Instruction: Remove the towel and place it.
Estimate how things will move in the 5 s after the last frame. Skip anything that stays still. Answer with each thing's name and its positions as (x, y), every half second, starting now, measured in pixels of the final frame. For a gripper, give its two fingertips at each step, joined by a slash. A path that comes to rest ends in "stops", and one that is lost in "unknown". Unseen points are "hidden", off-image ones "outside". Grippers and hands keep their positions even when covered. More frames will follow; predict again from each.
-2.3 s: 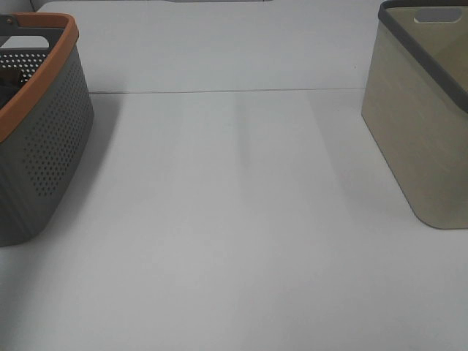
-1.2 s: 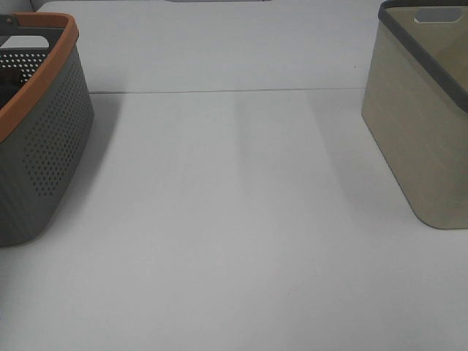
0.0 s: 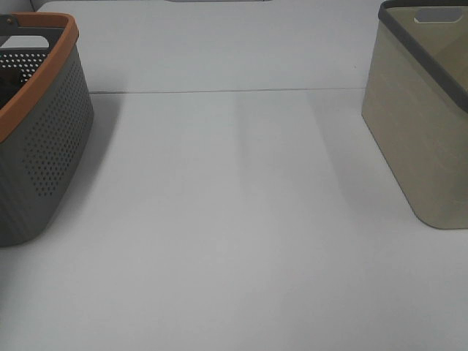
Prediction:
dark navy towel: (6, 96) (6, 96) (5, 93) (6, 86) (32, 39) (85, 32) (147, 39) (206, 47) (219, 73) (226, 78) (218, 69)
right gripper: outside outside outside outside outside outside outside (206, 55)/(168, 121) (199, 54)/(173, 98) (184, 65)/(180, 92) (187, 72)/(198, 89)

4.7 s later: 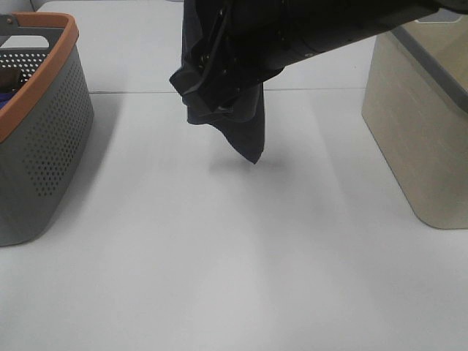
dark navy towel: (224, 69) (212, 70) (210, 65) (202, 65) (196, 68) (195, 69) (197, 70) (202, 68) (207, 86) (214, 104) (225, 91)
right gripper: (173, 78)/(184, 98) (200, 68)/(210, 82) (210, 58)/(219, 71) (209, 61)/(218, 73) (208, 69)/(217, 81) (212, 75)/(219, 88) (222, 75)/(227, 88) (238, 70)/(243, 79) (260, 61)/(265, 69) (284, 53)/(290, 60) (299, 48)/(305, 54)

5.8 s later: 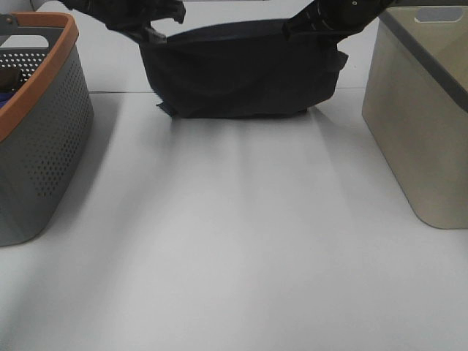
dark navy towel: (241, 71) (244, 102) (246, 132) (247, 150) (249, 158) (253, 176) (249, 193) stops
left gripper: (143, 44)/(149, 43) (145, 92)/(151, 91) (147, 140)/(153, 139) (145, 172)/(151, 171) (138, 182)/(150, 182) (125, 184)/(158, 186) (119, 163)/(167, 177) (93, 63)/(148, 77) (4, 34)/(76, 50) outside outside
right gripper: (323, 42)/(329, 43) (328, 85)/(333, 86) (332, 128)/(338, 128) (333, 158)/(339, 158) (328, 171)/(343, 169) (319, 175)/(361, 169) (315, 165)/(367, 158) (336, 104)/(395, 98) (396, 46)/(467, 40) outside outside

